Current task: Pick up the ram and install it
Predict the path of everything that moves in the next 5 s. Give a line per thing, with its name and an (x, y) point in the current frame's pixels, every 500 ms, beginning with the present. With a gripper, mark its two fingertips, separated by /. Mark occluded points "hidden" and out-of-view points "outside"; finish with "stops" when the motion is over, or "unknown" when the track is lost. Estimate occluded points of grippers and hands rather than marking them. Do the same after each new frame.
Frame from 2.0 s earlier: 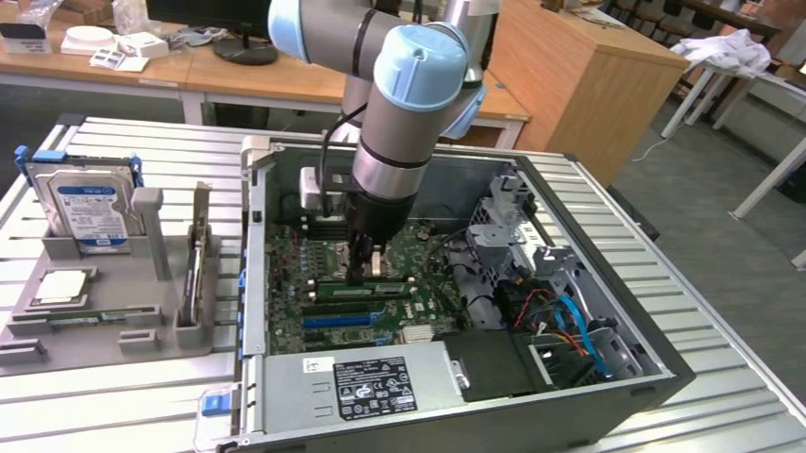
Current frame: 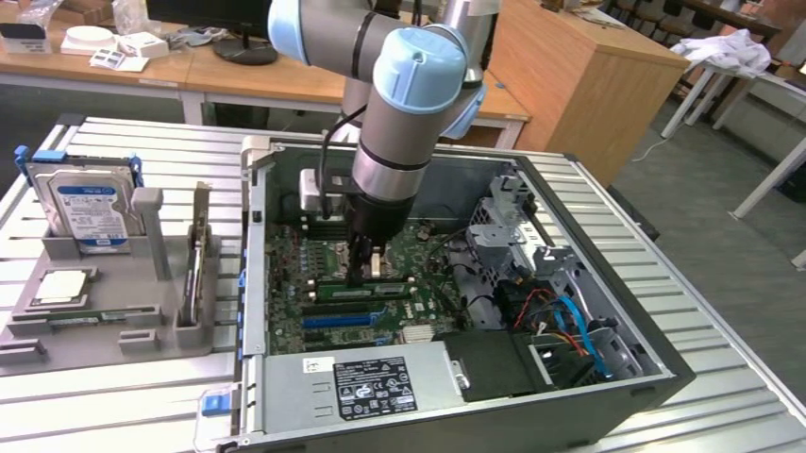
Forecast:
gripper: (353, 285)/(353, 285) (353, 285)/(353, 285) (353, 286)/(353, 286) (353, 286)/(353, 286) (353, 286)/(353, 286) (353, 284)/(353, 284) (355, 278)/(355, 278) (356, 270)/(356, 271) (358, 263)/(358, 263) (360, 255)/(360, 255) (361, 247)/(361, 247)

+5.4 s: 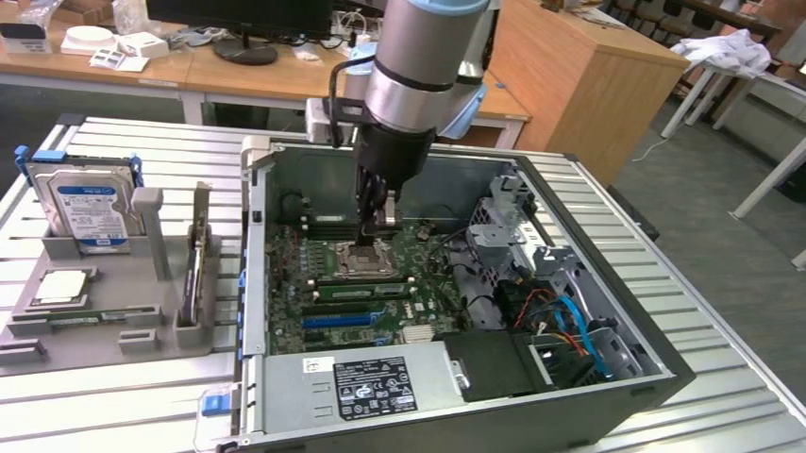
gripper: (362, 242)/(362, 242) (364, 236)/(364, 237) (365, 231)/(365, 231) (366, 224)/(366, 225) (367, 221)/(367, 221) (367, 221)/(367, 221) (372, 221)/(372, 221) (380, 221)/(380, 221) (387, 221)/(387, 221) stops

